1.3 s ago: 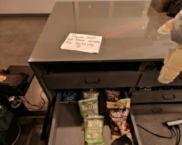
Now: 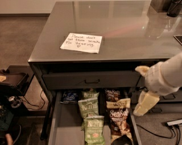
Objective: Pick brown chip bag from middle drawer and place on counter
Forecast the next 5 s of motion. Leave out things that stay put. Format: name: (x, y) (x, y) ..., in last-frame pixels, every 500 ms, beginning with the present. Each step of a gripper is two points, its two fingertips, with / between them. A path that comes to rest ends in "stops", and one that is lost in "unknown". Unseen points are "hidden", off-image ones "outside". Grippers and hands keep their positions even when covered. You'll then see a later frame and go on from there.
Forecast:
brown sea salt chip bag: (119, 120) (119, 120) (119, 120) (119, 120) (119, 120) (119, 120) (119, 120) (119, 120) (118, 122) (116, 123) (115, 122)
robot gripper: (136, 69)/(136, 114) (133, 77)/(133, 119) (130, 85)/(129, 124) (128, 93)/(126, 129) (125, 99)/(123, 133) (123, 101)/(121, 132) (123, 102)/(120, 130) (122, 104)/(119, 132) (119, 106)/(117, 133) (115, 113)/(115, 125) (114, 116)/(114, 121)

